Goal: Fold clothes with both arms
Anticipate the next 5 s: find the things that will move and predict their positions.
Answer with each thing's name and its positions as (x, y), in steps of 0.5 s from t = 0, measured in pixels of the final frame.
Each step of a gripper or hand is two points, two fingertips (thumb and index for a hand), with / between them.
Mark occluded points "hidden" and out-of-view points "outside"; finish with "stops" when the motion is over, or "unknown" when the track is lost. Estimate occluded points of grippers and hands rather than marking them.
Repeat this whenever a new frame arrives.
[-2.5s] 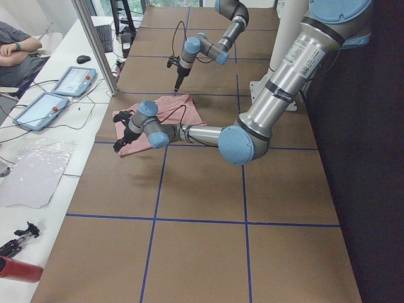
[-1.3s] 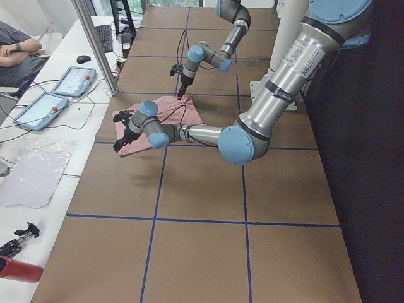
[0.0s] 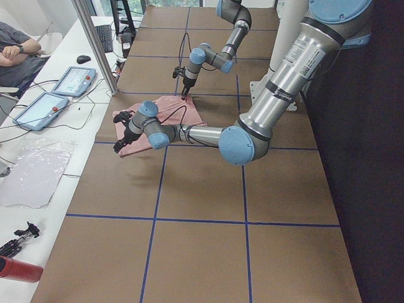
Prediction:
pink cloth: (157, 122) (166, 115) (178, 107) (192, 99) (195, 99) stops
robot's left gripper: (117, 151)/(129, 144) (117, 151)/(129, 144) (117, 149)/(130, 142) (122, 145)/(134, 137) (127, 143)/(139, 134) (129, 143)/(140, 134) (130, 144)/(141, 135) (131, 145)/(142, 136) stops
robot's right gripper: (183, 99)/(183, 98) (185, 92)/(185, 91) (199, 79)/(199, 79) (218, 79)/(218, 79) (223, 80)/(223, 78) (223, 80)/(222, 72) (222, 87)/(219, 80) (225, 87)/(221, 82) (224, 85)/(223, 83) (223, 82)/(223, 82) (226, 77)/(226, 77)

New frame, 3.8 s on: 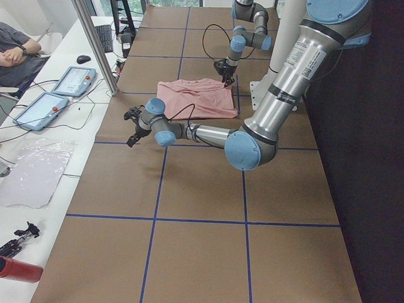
robot's left gripper: (131, 146)/(142, 137) (131, 147)/(142, 137) (131, 147)/(143, 138) (131, 147)/(143, 138) (132, 146)/(144, 136) (149, 130)/(158, 118) (195, 113)/(197, 99) (223, 113)/(221, 101) (233, 116)/(231, 108) (234, 116)/(233, 109) (235, 117)/(234, 109)
robot's right gripper: (225, 86)/(223, 82) (223, 84)/(223, 84) (223, 79)/(223, 79) (228, 77)/(228, 77) (229, 76)/(227, 71) (220, 68)/(218, 60) (212, 58)/(214, 53) stops

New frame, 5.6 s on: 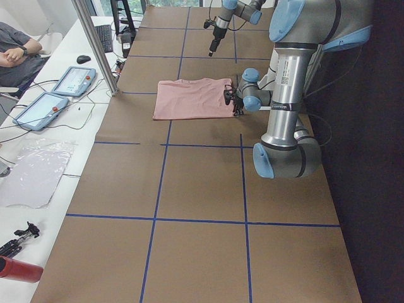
human hand on the right: (5, 54)/(8, 61) (5, 53)/(8, 60) (4, 53)/(8, 60) (4, 53)/(7, 60) (2, 54)/(4, 61) (0, 54)/(2, 61) (0, 51)/(1, 58) (0, 53)/(1, 60) (0, 56)/(1, 63) stops
robot's right gripper: (210, 56)/(213, 52) (210, 57)/(214, 52) (212, 65)/(217, 60) (216, 79)/(221, 74) (220, 83)/(225, 78) (224, 85)/(229, 80) (225, 86)/(230, 81) (225, 86)/(230, 82) (226, 86)/(230, 83) stops

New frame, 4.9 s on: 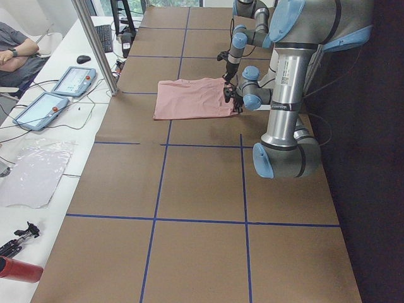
pink cloth: (196, 99) (196, 98) (198, 97) (202, 97) (206, 96) (205, 97) (199, 98) (195, 100) stops
robot's left gripper: (234, 111)/(234, 111) (234, 109)/(234, 109) (236, 97)/(236, 97) (244, 76)/(244, 76) (233, 84)/(233, 84) (217, 93)/(217, 93) (193, 103)/(193, 102) (161, 116)/(164, 110) (161, 113)/(168, 103) (167, 118)/(176, 108) (144, 156)/(160, 145)
robot's right gripper: (227, 84)/(227, 84) (226, 82)/(227, 82) (228, 74)/(229, 74) (233, 58)/(234, 58) (230, 62)/(230, 62) (214, 70)/(215, 70) (192, 76)/(192, 76) (168, 79)/(173, 74) (168, 73)/(175, 66) (177, 47)/(179, 39) (186, 16)/(185, 8)

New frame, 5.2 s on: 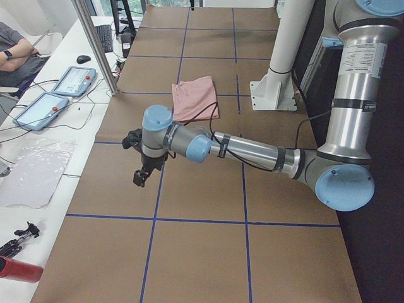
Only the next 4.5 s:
robot's left gripper: (142, 185)/(158, 170) (162, 236)/(171, 213) (170, 230)/(177, 207) (166, 220)/(174, 198) (168, 219)/(176, 197) (169, 220)/(177, 197) stops
robot's right gripper: (193, 10)/(192, 3) (203, 10)/(203, 4) stops

